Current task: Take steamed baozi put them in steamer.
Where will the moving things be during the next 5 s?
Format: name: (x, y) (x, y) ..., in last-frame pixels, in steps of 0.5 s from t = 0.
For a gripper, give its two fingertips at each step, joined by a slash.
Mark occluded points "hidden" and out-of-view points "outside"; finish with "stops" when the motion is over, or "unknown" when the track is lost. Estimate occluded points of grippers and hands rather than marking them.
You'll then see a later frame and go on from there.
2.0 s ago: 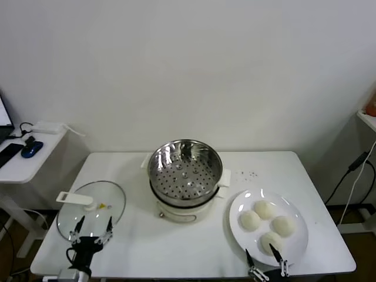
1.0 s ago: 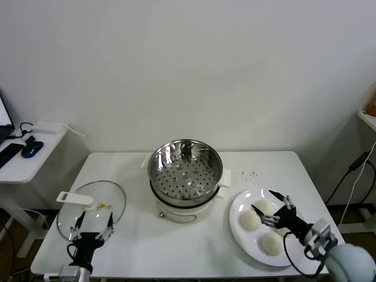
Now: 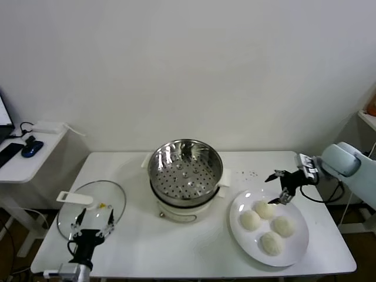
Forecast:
white baozi: (264, 210) (264, 210) (264, 210) (264, 210) (264, 210) (262, 201) (258, 181) (241, 155) (212, 144) (195, 145) (192, 149)
robot's right gripper: (267, 185)/(270, 205) (271, 193)/(276, 213) (266, 197)/(271, 217) (263, 198)/(268, 218) (262, 202)/(266, 217) (263, 196)/(267, 211) (254, 170)/(259, 186) (234, 142)/(240, 159) (201, 135)/(212, 149) (183, 143)/(198, 152) (181, 150)/(196, 157)

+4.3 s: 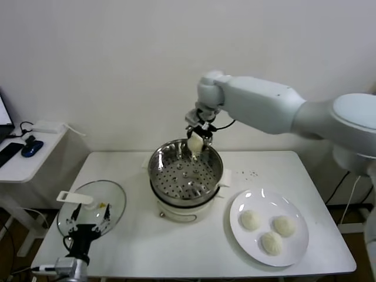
white baozi: (196, 143) (193, 147) (190, 152) (187, 157) stops
robot's right gripper: (187, 139)/(201, 150) (181, 148)/(196, 155) (180, 154)/(196, 161) (178, 153)/(196, 161) (183, 150)/(202, 159) (219, 142)/(233, 159) (260, 166)/(267, 187) (264, 199)/(270, 221) (253, 206)/(258, 227) (249, 208)/(253, 229) (249, 209)/(254, 230)

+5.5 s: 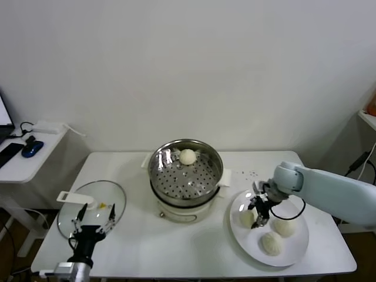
white baozi: (248, 219) (253, 207) (238, 181) (216, 161) (187, 157) (173, 165) (171, 169) (168, 173) stops
robot's right gripper: (249, 210)/(252, 226) (253, 197)/(257, 213) (243, 171)/(248, 188) (212, 149)/(217, 165) (182, 150)/(186, 165) (171, 161)/(174, 175) (170, 165)/(173, 179) (168, 166)/(171, 180) (167, 165)/(170, 181) (171, 159)/(174, 177) (193, 150)/(199, 169)

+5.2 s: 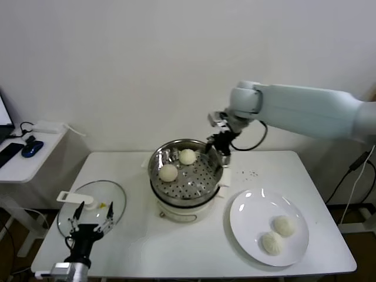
white baozi: (272, 243) (272, 243) (272, 243) (272, 243) (272, 243) (272, 243) (272, 243) (263, 227) (249, 201) (235, 176) (210, 164)
robot's left gripper: (83, 200)/(111, 200) (82, 205)/(111, 205) (83, 208)/(111, 208) (83, 209)/(111, 209) (83, 209)/(110, 209) (83, 208)/(110, 208) (83, 208)/(110, 207) (83, 207)/(110, 207) (83, 204)/(111, 204) stops
robot's right gripper: (212, 154)/(222, 174) (254, 188)/(270, 210) (273, 220)/(291, 243) (277, 230)/(291, 255) (269, 228)/(282, 252) (266, 230)/(278, 253) (267, 233)/(278, 253) (265, 225)/(275, 243) (253, 197)/(267, 214) (230, 168)/(249, 179) (201, 161)/(221, 166)

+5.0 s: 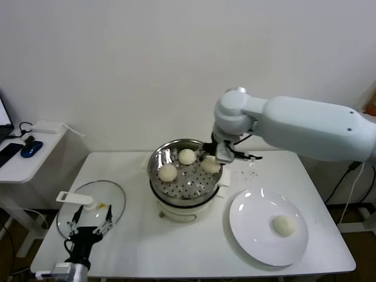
white baozi: (210, 164) (191, 173) (187, 184) (187, 190) (184, 190) stops
robot's left gripper: (82, 204)/(109, 203) (80, 204)/(108, 203) (81, 204)/(108, 203) (82, 204)/(109, 203) (81, 203)/(108, 202) (82, 203)/(109, 202) (83, 203)/(110, 202) (84, 200)/(112, 200) (89, 199)/(116, 201) stops
robot's right gripper: (201, 161)/(221, 166) (180, 171)/(200, 173) (178, 184)/(197, 184) (179, 189)/(198, 187) (176, 191)/(195, 189) (174, 191)/(197, 190) (177, 181)/(201, 181) (213, 159)/(233, 172) (264, 170)/(276, 191) (283, 198)/(293, 220) (282, 211)/(292, 232)

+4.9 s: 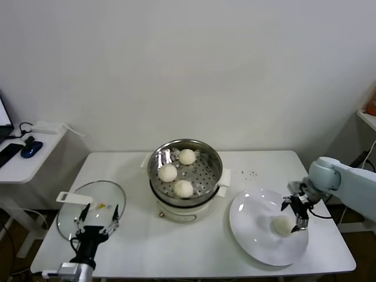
white baozi: (284, 226) (284, 226) (284, 226) (275, 214) (255, 187) (236, 161) (217, 149) (203, 160) (203, 167) (203, 173) (203, 173)
robot's left gripper: (89, 202)/(116, 203) (89, 202)/(116, 203) (89, 202)/(117, 203) (89, 202)/(116, 203) (90, 200)/(117, 200) (94, 196)/(121, 197) stops
robot's right gripper: (283, 210)/(292, 231) (281, 214)/(290, 236) (280, 215)/(288, 235) (280, 214)/(287, 232) (274, 188)/(279, 206) (250, 149)/(255, 166) (214, 138)/(218, 155) (202, 152)/(206, 168) (203, 163)/(207, 178) (203, 166)/(207, 181) (201, 161)/(206, 180)

